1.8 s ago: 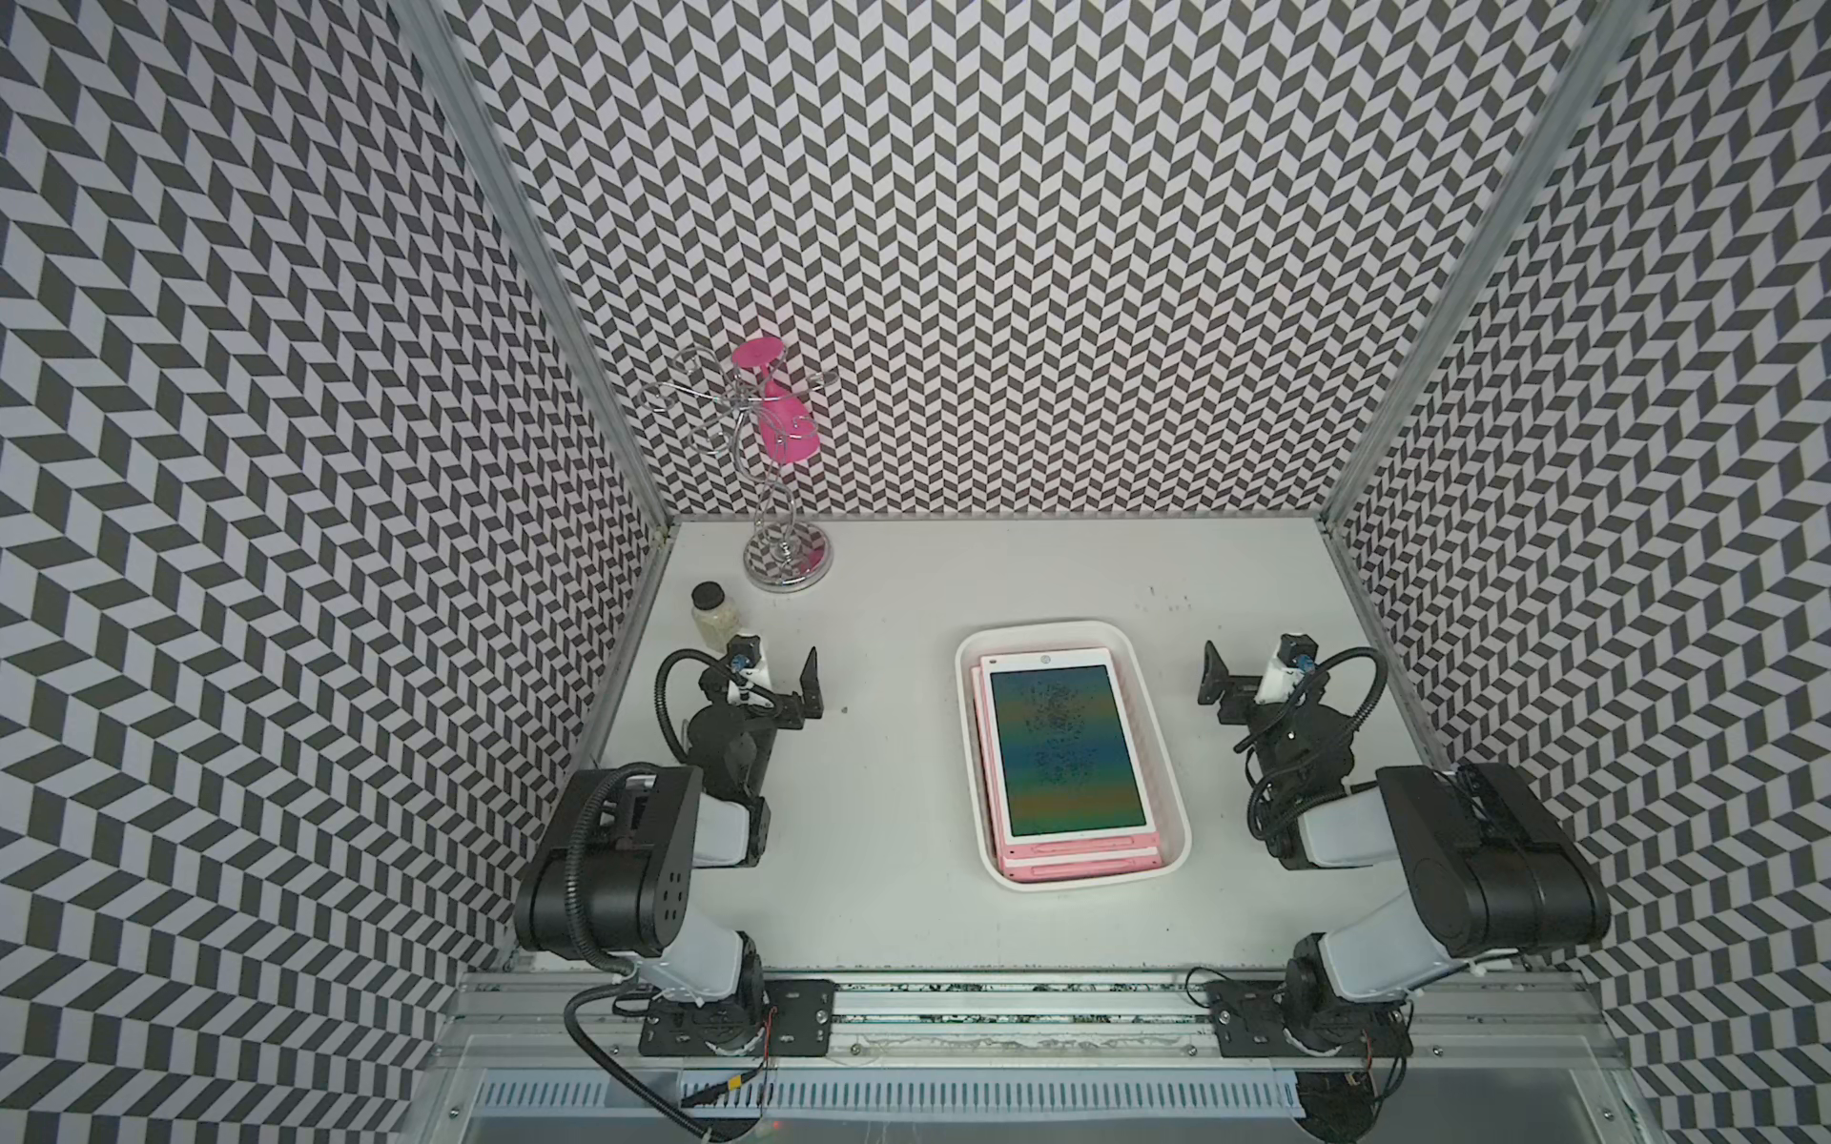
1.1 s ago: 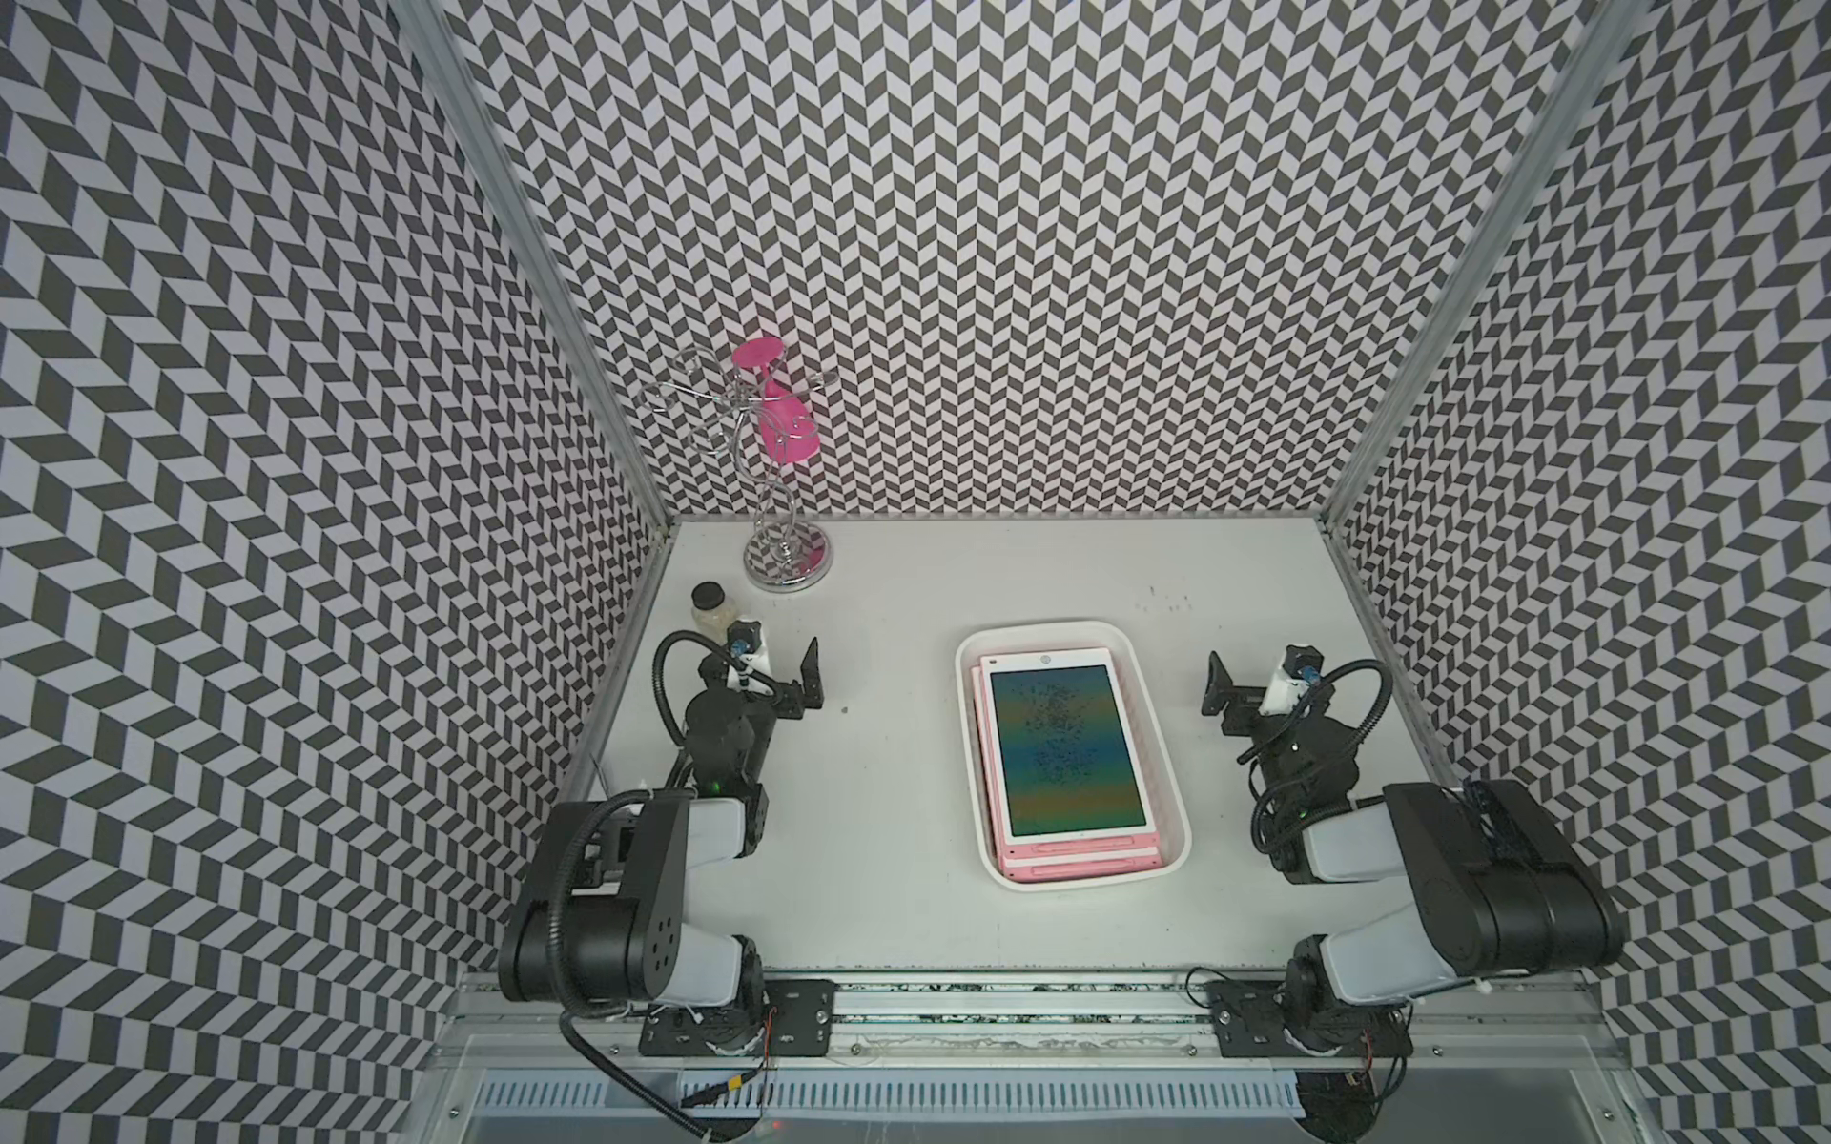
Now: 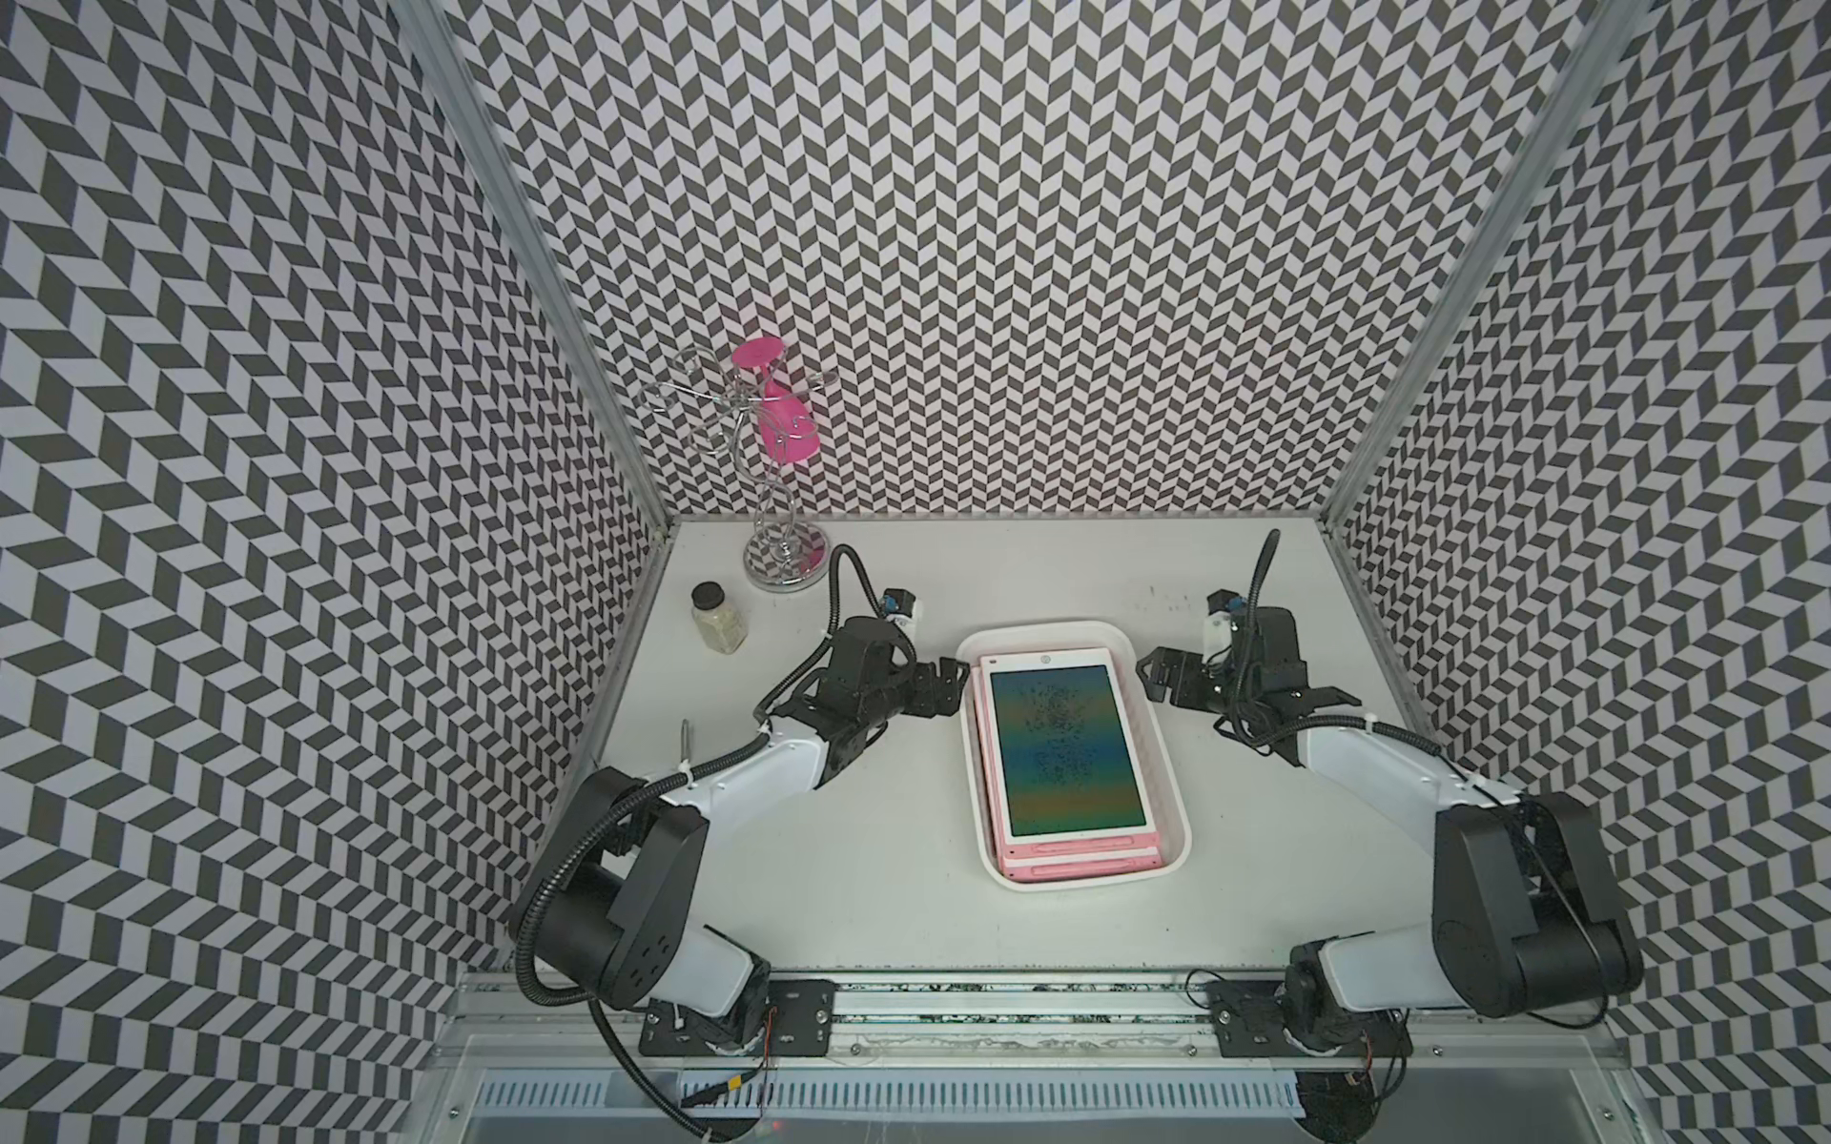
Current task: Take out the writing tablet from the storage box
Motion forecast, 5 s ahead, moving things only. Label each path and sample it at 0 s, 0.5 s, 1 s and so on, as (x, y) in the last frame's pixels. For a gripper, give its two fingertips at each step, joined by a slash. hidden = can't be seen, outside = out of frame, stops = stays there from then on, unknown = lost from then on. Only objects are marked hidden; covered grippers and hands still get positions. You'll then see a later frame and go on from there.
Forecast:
rainbow-screen writing tablet: (1064, 752) (1064, 752) (1053, 752) (1001, 753) (971, 754) stops
white storage box: (1070, 755) (1070, 755) (1058, 755) (1004, 755) (973, 757) stops
dark-screen writing tablet: (1067, 764) (1067, 764) (1056, 764) (1004, 764) (973, 766) stops
robot's left gripper: (915, 662)/(969, 668) (918, 680)/(964, 684) (896, 692)/(944, 693) (848, 690)/(902, 681) (807, 657)/(868, 641) (840, 649)/(898, 645) (858, 650)/(908, 656) (851, 651)/(898, 656) (875, 644)/(890, 644) (863, 648)/(893, 649) (860, 652)/(890, 654)
robot's right gripper: (1140, 666)/(1197, 677) (1131, 697)/(1181, 705) (1106, 734)/(1138, 736) (1035, 728)/(1059, 723) (990, 717)/(1020, 699) (1064, 690)/(1111, 680) (1083, 755)/(1131, 749) (1094, 796)/(1138, 794) (1077, 813)/(1113, 813) (1072, 829)/(1106, 830) (1060, 823)/(1086, 826)

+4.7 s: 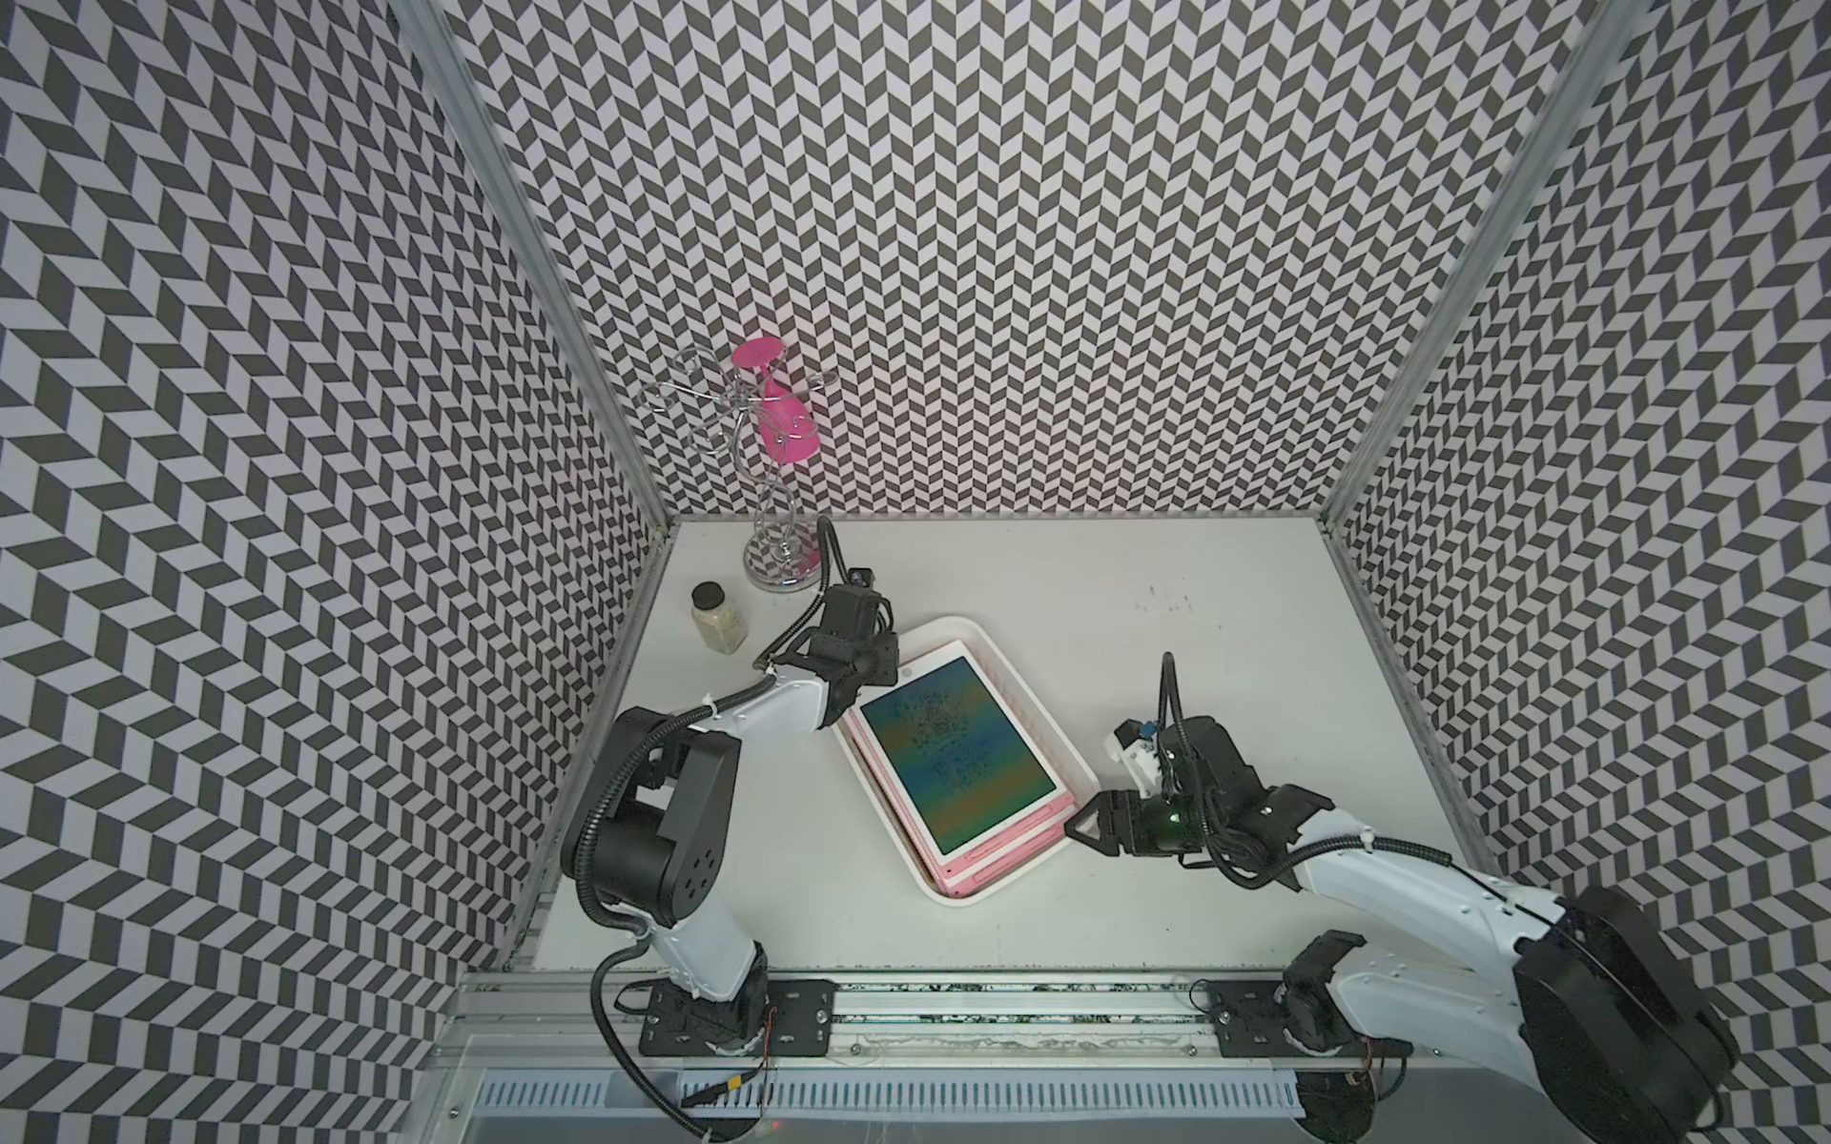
rainbow-screen writing tablet: (958, 755) (958, 755) (981, 756) (1010, 758) (996, 735) (981, 711) (978, 706) stops
white storage box: (961, 758) (961, 758) (985, 758) (1016, 758) (1001, 733) (987, 709) stops
dark-screen writing tablet: (961, 766) (961, 766) (987, 768) (1019, 769) (1006, 745) (992, 720) stops
robot's left gripper: (861, 649)/(890, 651) (857, 654)/(886, 654) (856, 675)/(893, 675) (877, 712)/(897, 713) (868, 726)/(880, 724) (838, 732)/(861, 725) (826, 681)/(860, 672) (848, 682)/(884, 673) (861, 696)/(898, 688) (860, 704)/(898, 696) (862, 707)/(888, 702)
robot's right gripper: (1066, 832)/(1099, 833) (1059, 805)/(1082, 808) (1051, 713)/(1069, 713) (1059, 693)/(1089, 692) (1078, 700)/(1118, 698) (1065, 695)/(1105, 691) (1032, 699)/(1074, 695) (1036, 697)/(1086, 696) (1022, 695)/(1073, 696) (1014, 693)/(1060, 694) (1010, 692)/(1055, 692)

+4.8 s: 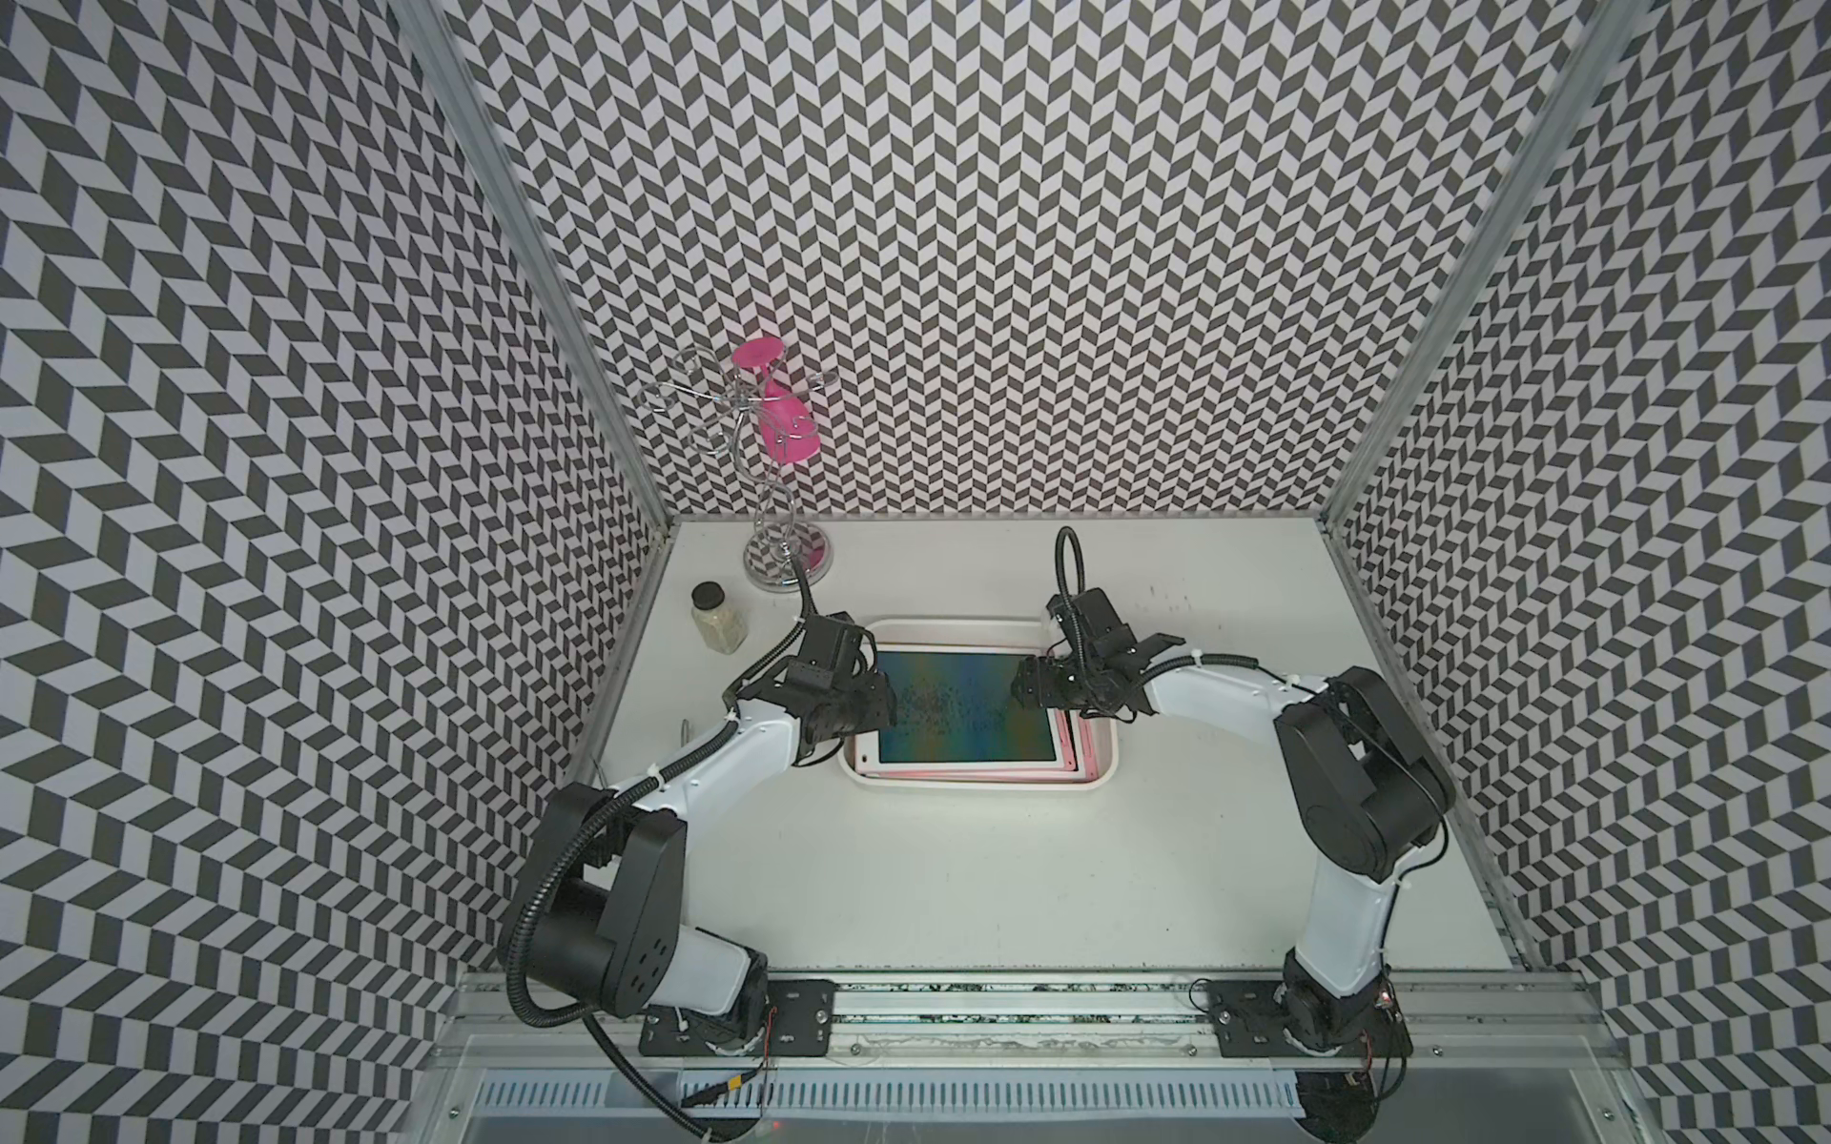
rainbow-screen writing tablet: (967, 709) (967, 706) (970, 705) (974, 701) (977, 691) (977, 665) (972, 620) (971, 610) (970, 604) (982, 615) (993, 620)
robot's left gripper: (861, 707)/(896, 700) (862, 701)/(881, 697) (867, 695)/(884, 691) (880, 684)/(893, 680) (901, 651)/(905, 649) (905, 619)/(906, 619) (915, 543)/(916, 543) (918, 538)/(918, 537) (910, 530)/(911, 530) (914, 537)/(915, 537) (923, 546)/(923, 545)
robot's right gripper: (1011, 692)/(1056, 692) (1010, 692)/(1055, 692) (1015, 694)/(1059, 694) (1020, 695)/(1062, 697) (1029, 693)/(1072, 695) (1062, 652)/(1105, 649) (1066, 623)/(1104, 619) (1057, 625)/(1090, 619) (1064, 686)/(1092, 689) (1056, 671)/(1077, 678) (1059, 664)/(1069, 671)

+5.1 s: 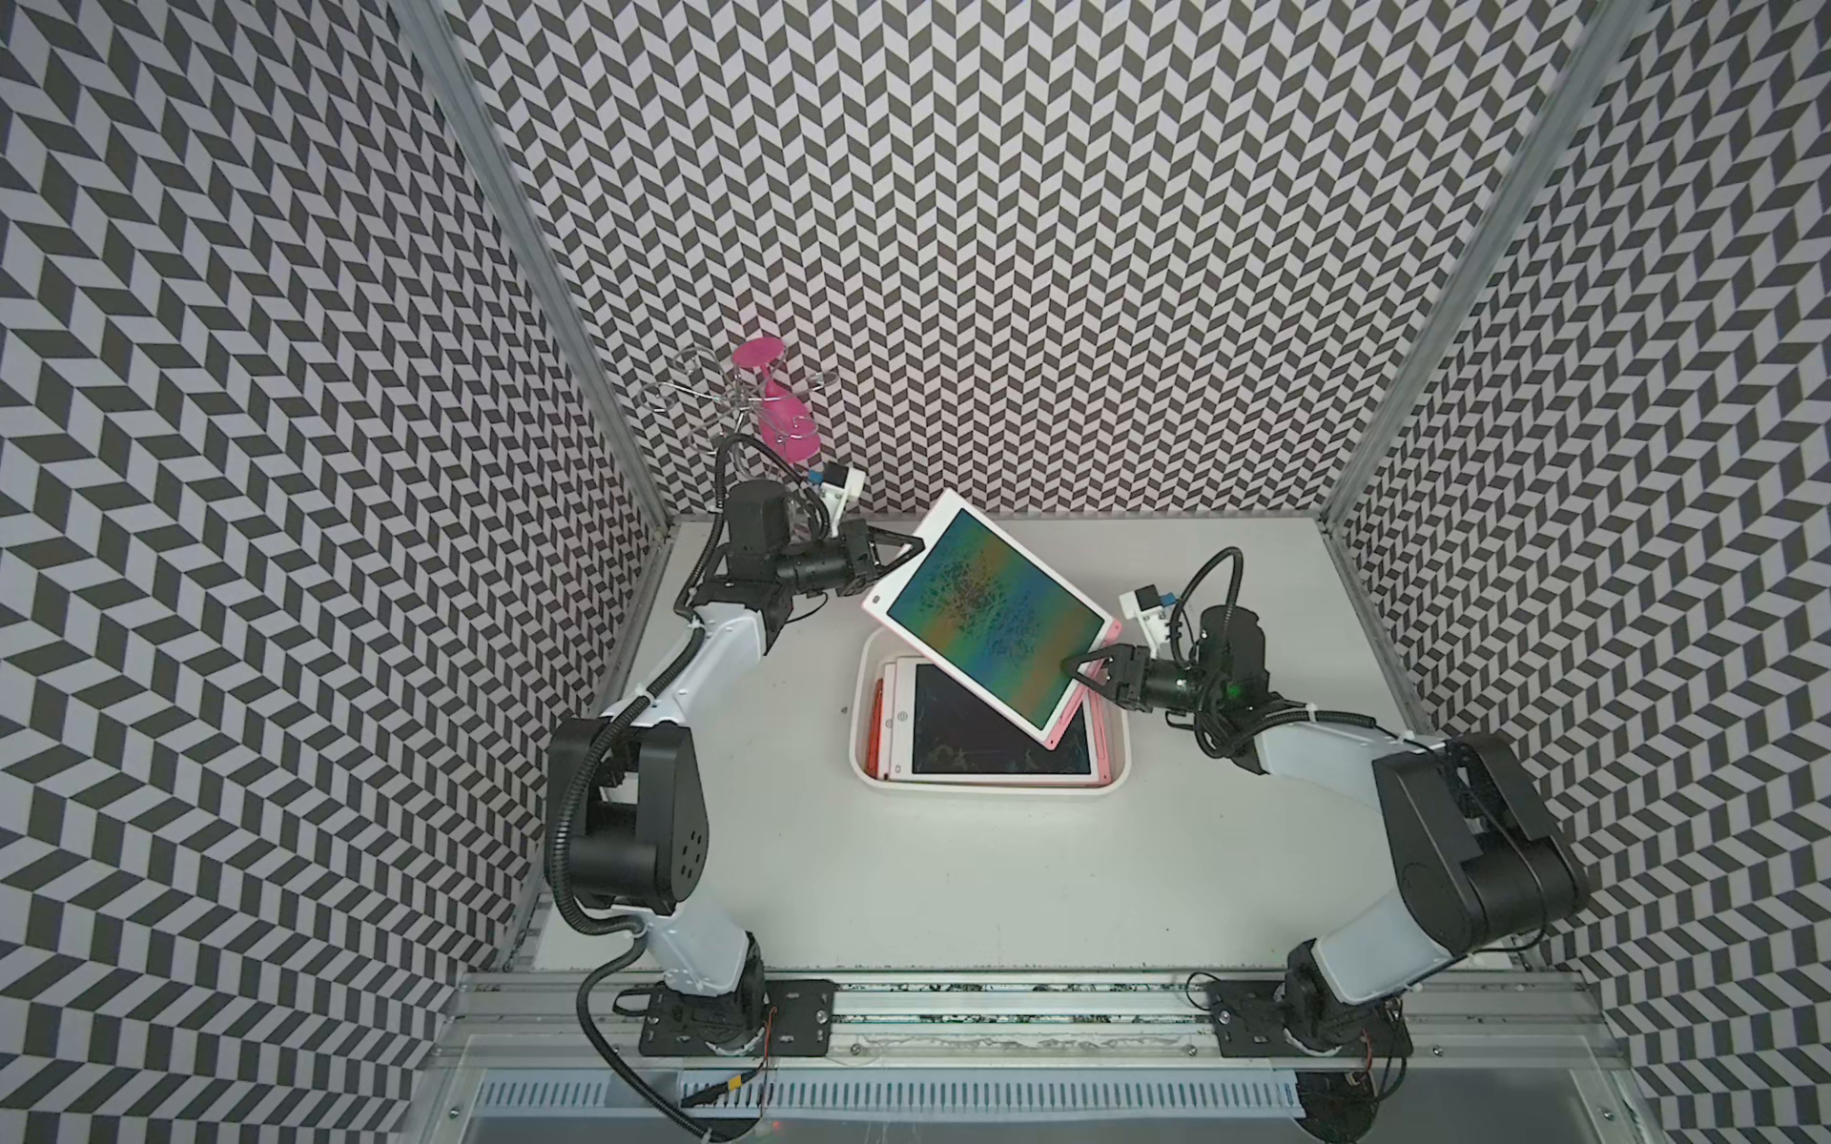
rainbow-screen writing tablet: (996, 621) (996, 621) (1002, 621) (1025, 608) (1056, 601) (1064, 601) stops
robot's left gripper: (924, 547)/(925, 546) (916, 565)/(925, 558) (885, 564)/(894, 550) (893, 623)/(908, 605) (938, 639)/(954, 623) (964, 647)/(979, 629) (988, 642)/(1003, 624) (997, 629)/(1011, 613) (1012, 631)/(1020, 621) (1034, 603)/(1034, 603) (1036, 605)/(1037, 604)
robot's right gripper: (1061, 666)/(1069, 672) (1072, 659)/(1073, 660) (1071, 651)/(1072, 651) (1086, 631)/(1086, 633) (1105, 645)/(1105, 647) (1111, 645)/(1111, 647) (1110, 646)/(1110, 649) (1107, 644)/(1107, 646) (1102, 649)/(1102, 651) (1102, 653)/(1102, 666) (1137, 658)/(1148, 678)

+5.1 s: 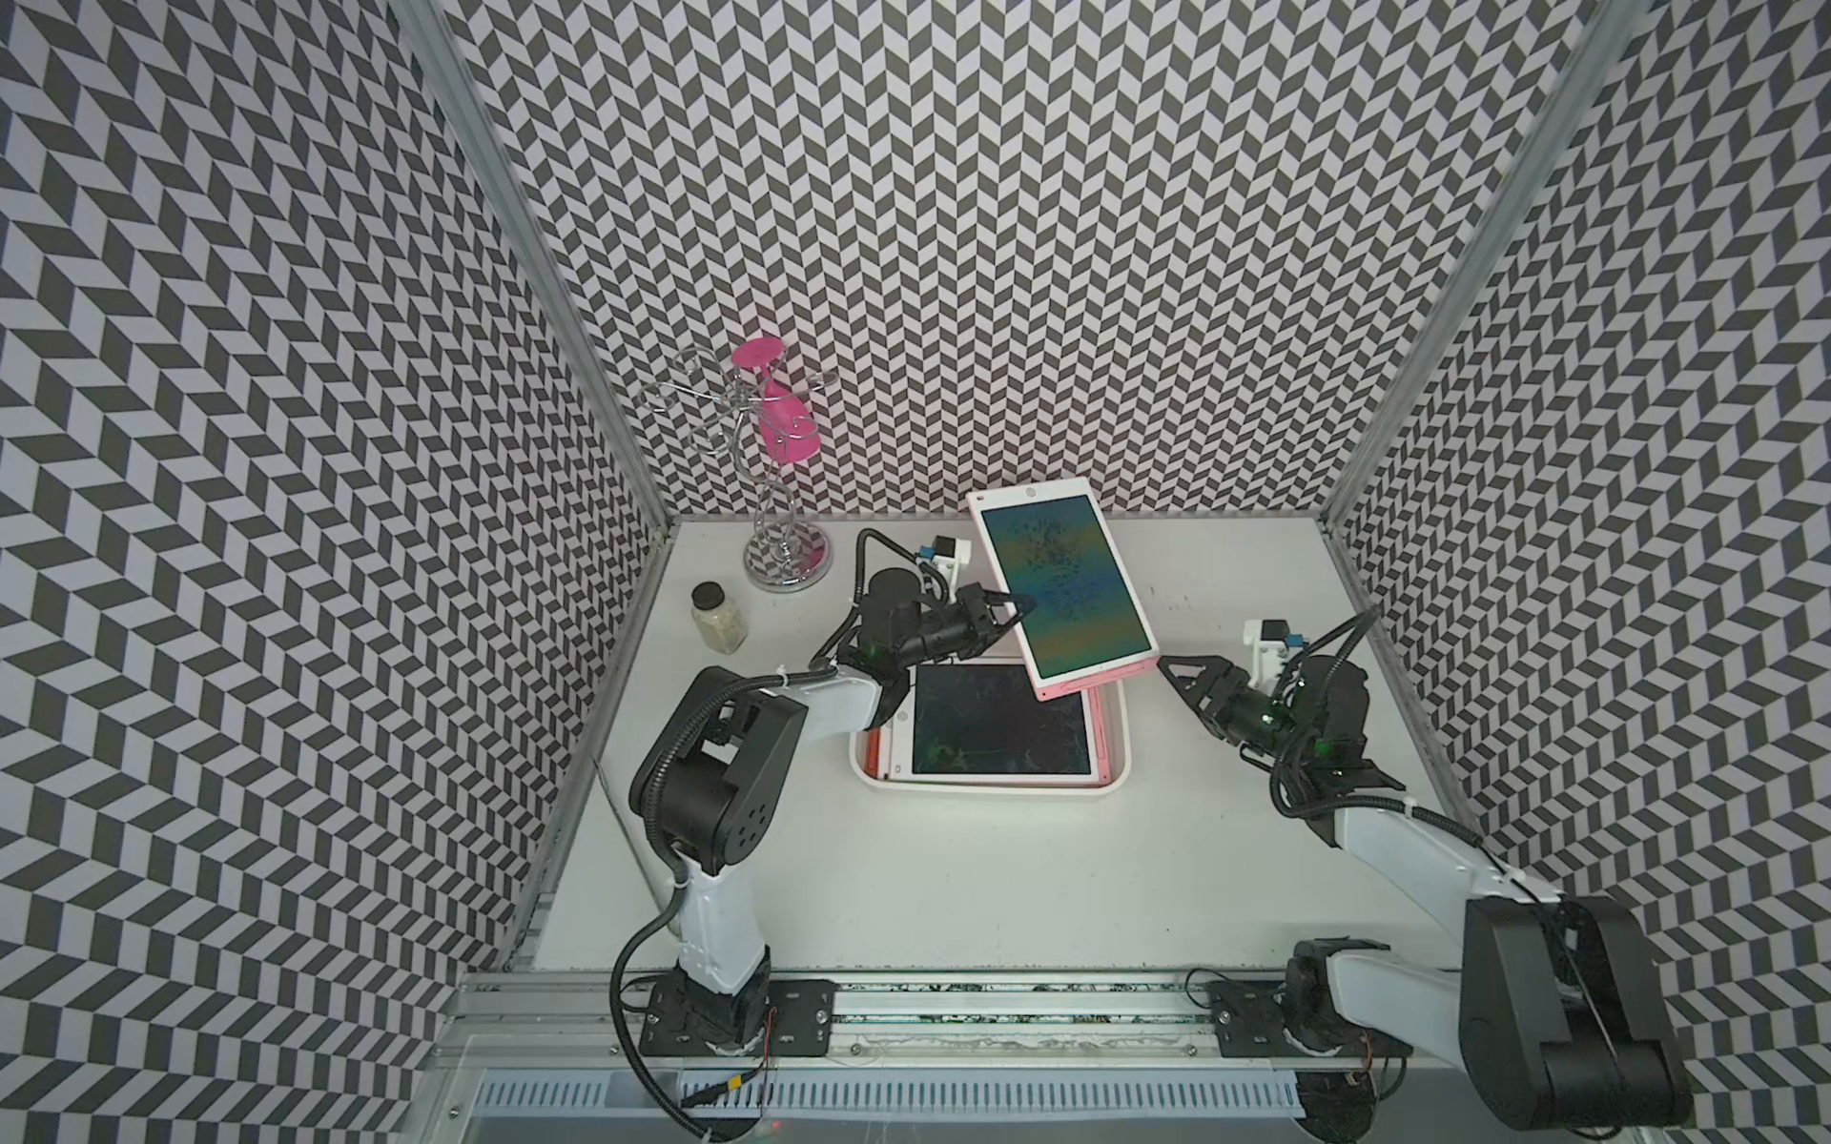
rainbow-screen writing tablet: (1064, 586) (1081, 589) (1190, 566) (1222, 604) (1239, 630) (1234, 636) (1228, 637) (1221, 636) stops
white storage box: (990, 709) (990, 709) (990, 709) (990, 709) (990, 709) (990, 709) (990, 709) (990, 709) (990, 709) (968, 725) (947, 741)
dark-screen writing tablet: (998, 718) (998, 718) (998, 718) (998, 718) (998, 718) (998, 718) (998, 718) (997, 718) (996, 718) (976, 735) (956, 752)
robot's left gripper: (1035, 603)/(1036, 603) (1051, 605)/(1051, 604) (1161, 576)/(1162, 576) (1209, 630)/(1209, 630) (1210, 636)/(1214, 634) (1197, 641)/(1215, 632) (1187, 637)/(1209, 626) (1158, 622)/(1185, 611) (1145, 618)/(1174, 609) (1119, 617)/(1147, 611) (1091, 562)/(1118, 555)
robot's right gripper: (1160, 661)/(1175, 680) (1220, 637)/(1248, 656) (1293, 594)/(1331, 626) (1321, 582)/(1363, 617) (1288, 613)/(1327, 646) (1267, 655)/(1305, 689) (1243, 699)/(1282, 736) (1216, 701)/(1244, 744) (1208, 688)/(1228, 733) (1191, 683)/(1208, 727) (1184, 679)/(1197, 723)

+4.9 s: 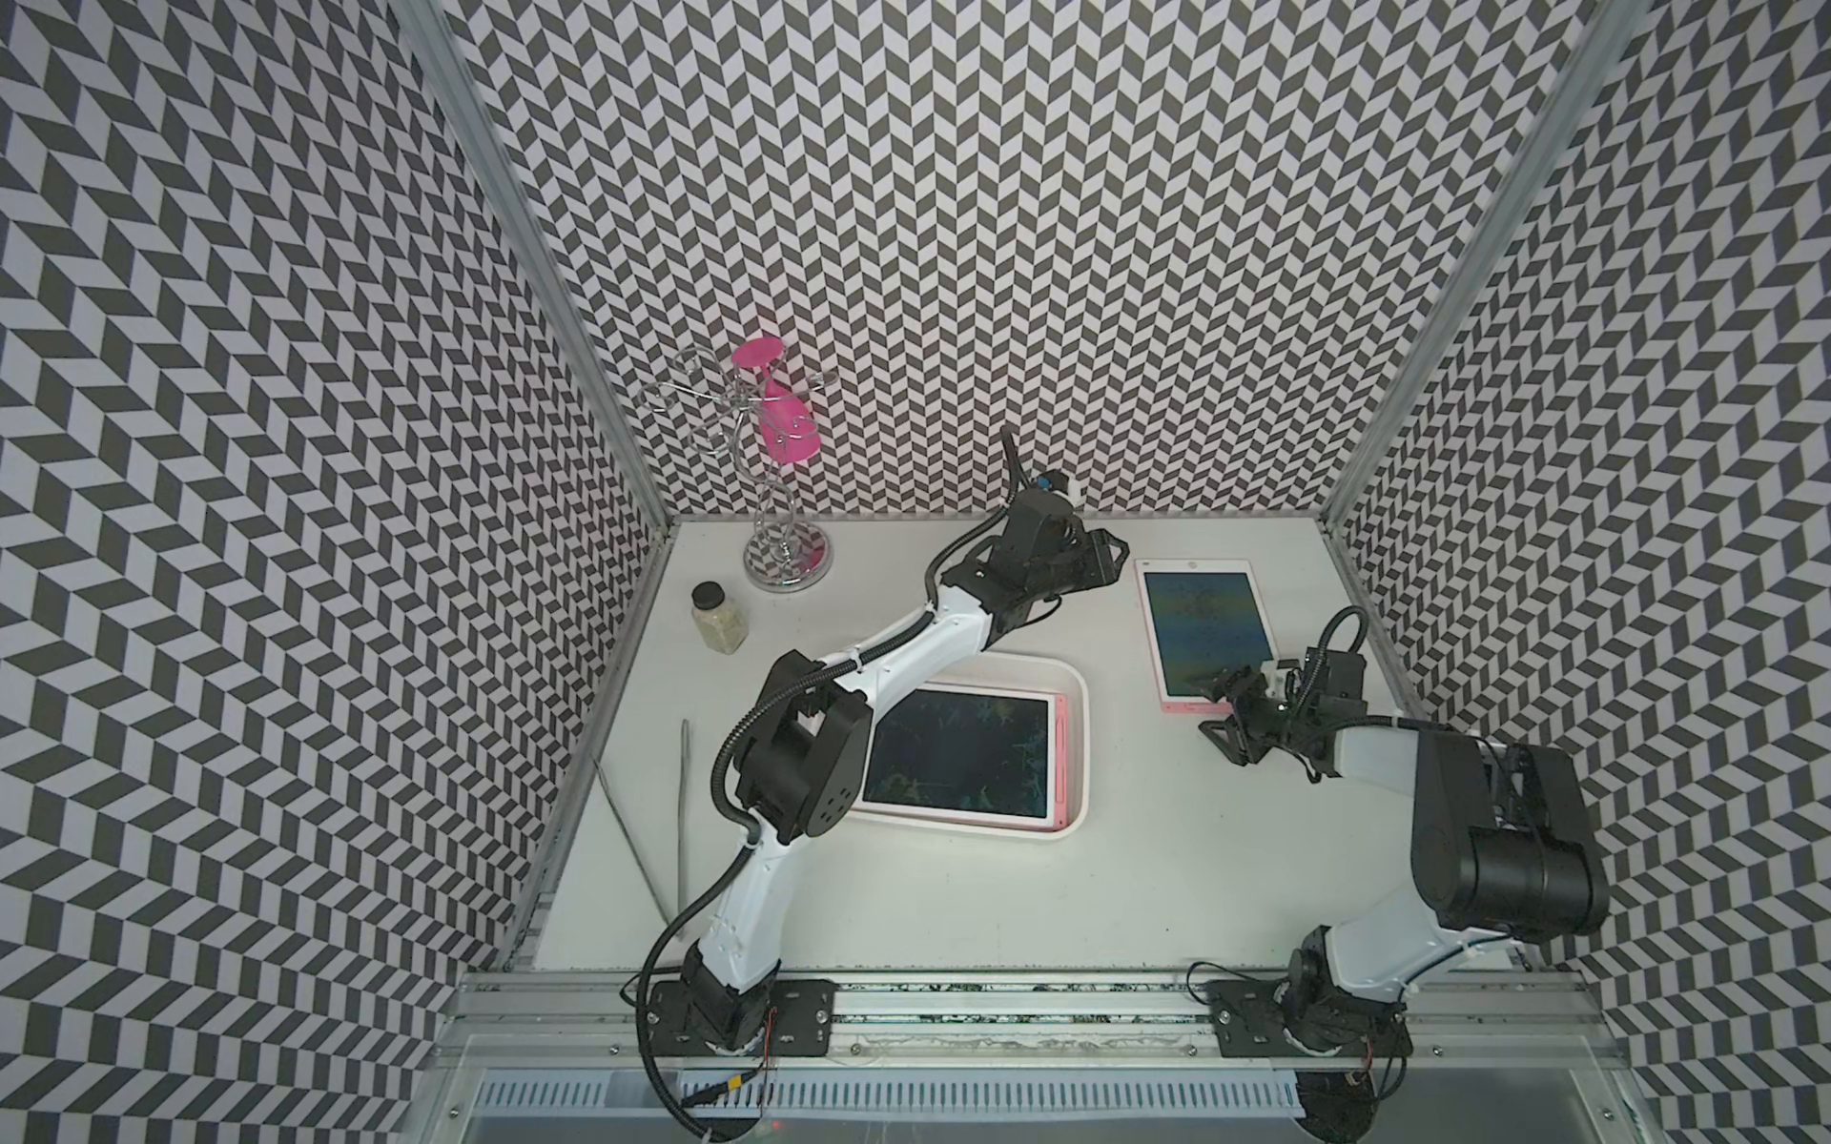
robot's left gripper: (1100, 553)/(1128, 547) (1040, 588)/(1067, 582) (974, 605)/(1001, 598) (901, 625)/(931, 617) (838, 690)/(870, 679) (841, 702)/(873, 691) (851, 722)/(882, 712) (865, 718)/(894, 710) (878, 719)/(903, 712) stops
robot's right gripper: (1184, 681)/(1198, 725) (1182, 658)/(1193, 701) (1184, 646)/(1195, 686) (1190, 648)/(1204, 686) (1140, 706)/(1178, 730) (1071, 711)/(1117, 720) (1059, 718)/(1105, 724) (1050, 726)/(1094, 731) stops

